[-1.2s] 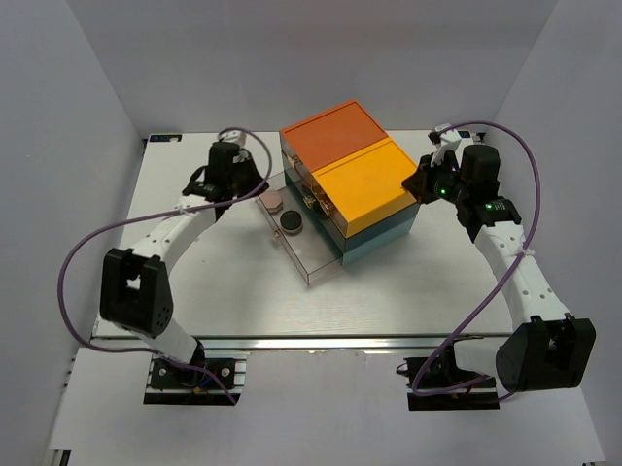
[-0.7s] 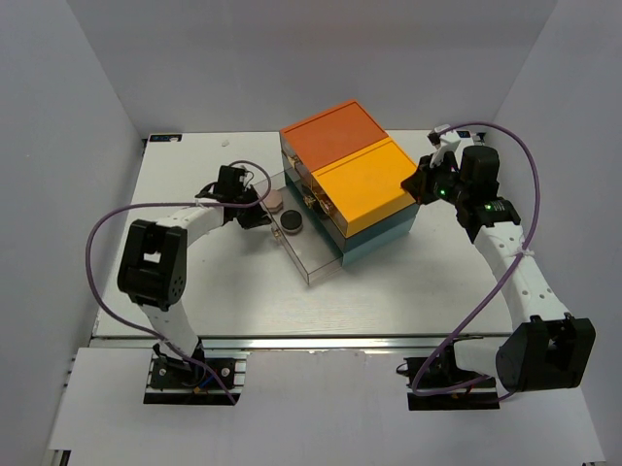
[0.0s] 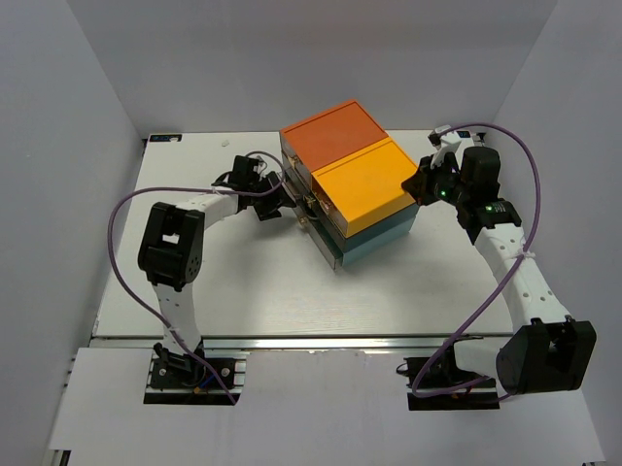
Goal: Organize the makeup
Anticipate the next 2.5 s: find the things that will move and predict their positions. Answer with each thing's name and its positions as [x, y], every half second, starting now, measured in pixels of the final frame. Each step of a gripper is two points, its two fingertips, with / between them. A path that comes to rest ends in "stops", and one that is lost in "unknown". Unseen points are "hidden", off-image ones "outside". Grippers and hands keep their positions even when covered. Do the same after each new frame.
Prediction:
robot's left gripper: [282, 214]/[296, 205] [286, 214]/[304, 203] [283, 216]/[304, 203] [267, 197]/[290, 187] [250, 187]/[275, 181] [248, 184]/[273, 179]
robot's right gripper: [403, 183]/[403, 183] [403, 183]/[403, 183] [403, 183]/[404, 183] [399, 171]/[417, 163] [402, 177]/[430, 168] [405, 174]/[435, 165]

